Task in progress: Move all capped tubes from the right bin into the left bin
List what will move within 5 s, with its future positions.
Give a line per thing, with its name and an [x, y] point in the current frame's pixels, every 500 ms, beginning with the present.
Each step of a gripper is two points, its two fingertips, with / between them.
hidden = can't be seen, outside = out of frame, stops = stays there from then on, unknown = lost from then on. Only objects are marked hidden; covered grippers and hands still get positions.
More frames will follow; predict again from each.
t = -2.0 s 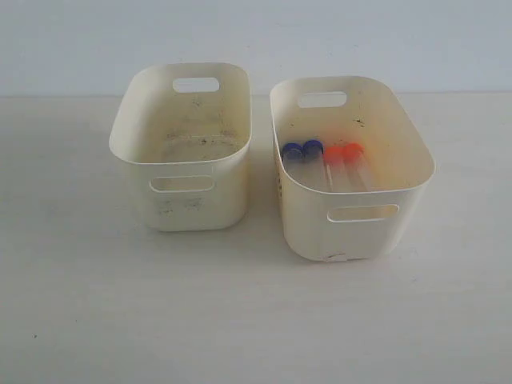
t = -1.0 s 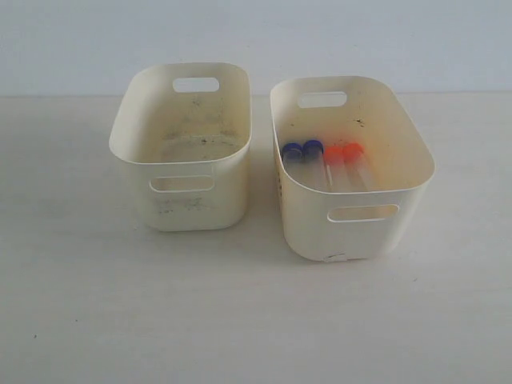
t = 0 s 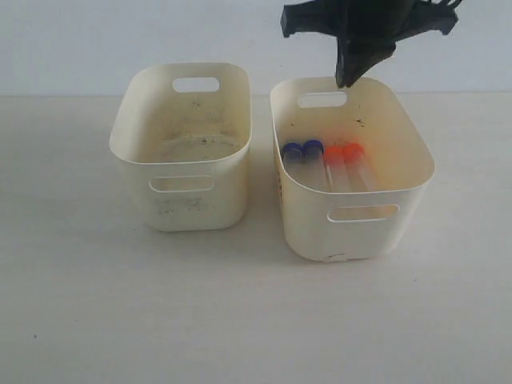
cream bin with checkered logo: [350, 166] [350, 166] [346, 167] [349, 166] [352, 166] [353, 167] [356, 167] [356, 167] [355, 167] [357, 167] [365, 168]
orange-capped tube: [338, 176] [338, 176] [337, 176] [338, 176] [338, 176] [339, 176] [342, 176] [342, 176] [339, 176] [342, 176] [352, 176]
orange-capped tube: [361, 174] [361, 174] [359, 173] [360, 174] [361, 174] [361, 174] [364, 174] [364, 174] [362, 174] [365, 173] [375, 173]
blue-capped tube: [317, 172] [317, 172] [315, 172] [316, 172] [317, 172] [317, 172] [321, 173] [321, 173] [318, 174] [321, 174] [331, 175]
blue-capped tube: [298, 175] [298, 175] [297, 175] [298, 175] [298, 175] [299, 175] [303, 175] [303, 175] [302, 176] [304, 176] [314, 177]
robot's right gripper: [339, 78]/[341, 78] [297, 140]/[329, 141] [296, 157]/[326, 158] [302, 151]/[333, 150] [314, 140]/[347, 136] [324, 139]/[357, 137] [322, 170]/[354, 168] [322, 171]/[354, 169] [323, 180]/[355, 178] [324, 175]/[356, 172] [337, 172]/[368, 166]

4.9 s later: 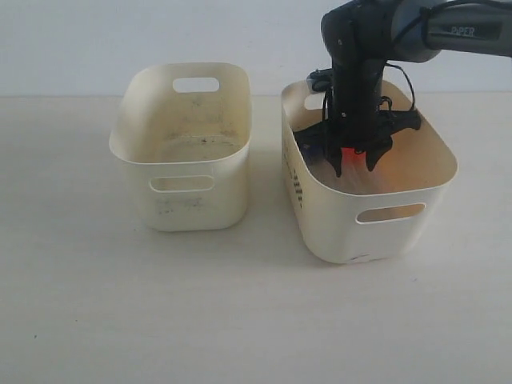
orange-capped tube: [354, 176] [348, 176] [345, 176] [343, 176] [345, 176] [345, 168] [349, 92] [217, 69] [190, 176] [176, 179] [163, 182]
blue-capped tube: [332, 174] [327, 175] [324, 175] stops
robot's right gripper: [337, 172]/[369, 166] [329, 180]/[361, 175] [322, 186]/[353, 181] [344, 181]/[347, 180] [328, 196]/[362, 187] [332, 192]/[353, 187] [336, 98]/[361, 95] [176, 39]/[206, 46] [160, 83]/[195, 88] [250, 41]/[252, 41] [364, 102]/[364, 102]

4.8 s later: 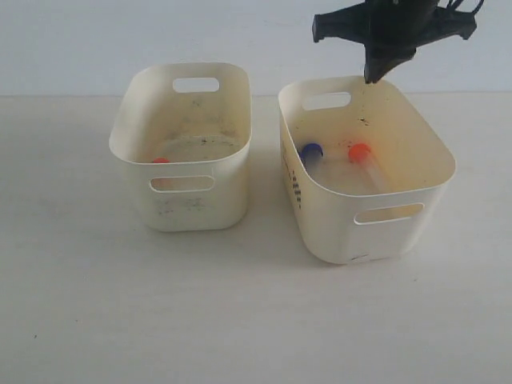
orange-capped tube: [373, 172] [373, 172] [373, 172] [373, 172] [372, 172] [369, 172] [366, 171] hidden hidden hidden [361, 170]
blue-capped tube: [321, 174] [321, 174] [321, 174] [321, 174] [320, 175] [318, 176] [317, 176] [317, 178] [323, 180] [325, 178] [325, 153]
robot's right gripper: [364, 74]/[365, 74] [348, 144]/[349, 144] [342, 156]/[342, 156] [337, 154]/[337, 154] [335, 153]/[336, 153] [333, 175]/[343, 174] [307, 169]/[345, 171] [305, 187]/[344, 188] [306, 190]/[345, 190] [315, 190]/[339, 190] [316, 164]/[341, 164]

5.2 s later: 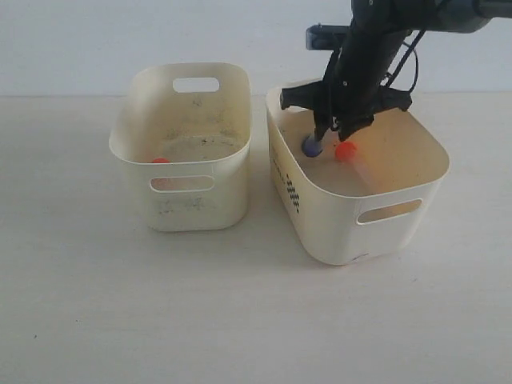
cream bin with checkered logo: [356, 167] [356, 167] [356, 167] [356, 167] [356, 167] [356, 167] [356, 167] [359, 167] [366, 168] [374, 169] [374, 169]
orange-capped tube: [361, 170] [361, 170] [361, 170] [361, 170] [361, 170] [361, 170] [361, 170] [364, 171] [375, 173] [386, 175] [386, 175]
blue-capped tube: [325, 134] [339, 79] [316, 60] [237, 96] [186, 155] [192, 173] [198, 172] stops
robot's right gripper: [315, 135]/[338, 135] [328, 80]/[353, 79] outside [171, 32]/[202, 41] [169, 94]/[220, 101] [340, 47]/[381, 39] [380, 94]/[418, 83] [391, 116]/[392, 116] [402, 123]/[403, 123] [419, 129]/[420, 129] [399, 138]/[455, 138]

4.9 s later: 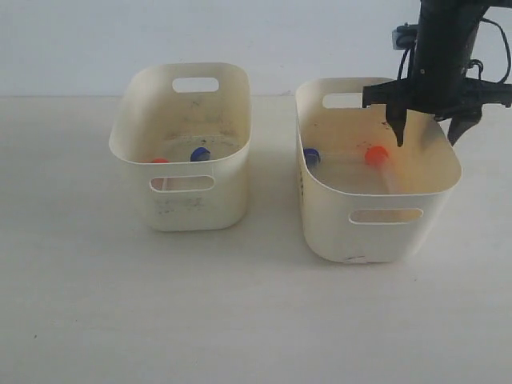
robot's right gripper: [401, 137]/[448, 138] [382, 59]/[431, 65] [341, 136]/[375, 133] [345, 147]/[379, 144] [340, 149]/[375, 145] [340, 161]/[381, 155] [342, 167]/[382, 160] [333, 168]/[392, 157] [332, 179]/[395, 168] [334, 189]/[395, 177] [332, 192]/[393, 180]

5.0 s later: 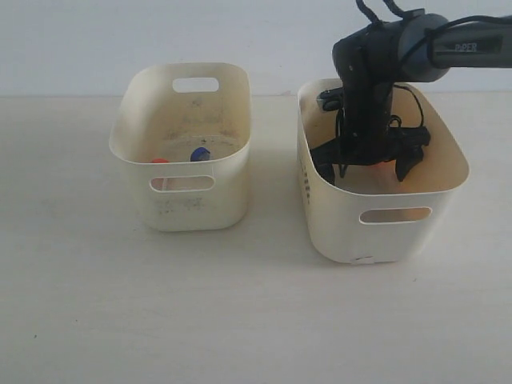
orange-capped tube: [390, 176] [390, 176] [388, 176] hidden hidden hidden hidden hidden [197, 72] [209, 159] [213, 159]
blue-capped tube: [198, 172] [198, 172] [198, 172] [198, 172] [198, 172] [198, 172] [198, 172] [198, 172] [198, 172] [226, 170] [227, 170]
robot's right gripper: [332, 192]/[393, 180] [329, 195]/[389, 181] [341, 193]/[389, 181] [352, 192]/[378, 186] [358, 191]/[380, 185] [358, 188]/[380, 183] [358, 147]/[381, 143] [357, 64]/[384, 62] [177, 61]/[204, 68] [165, 81]/[206, 89] [341, 78]/[342, 78]

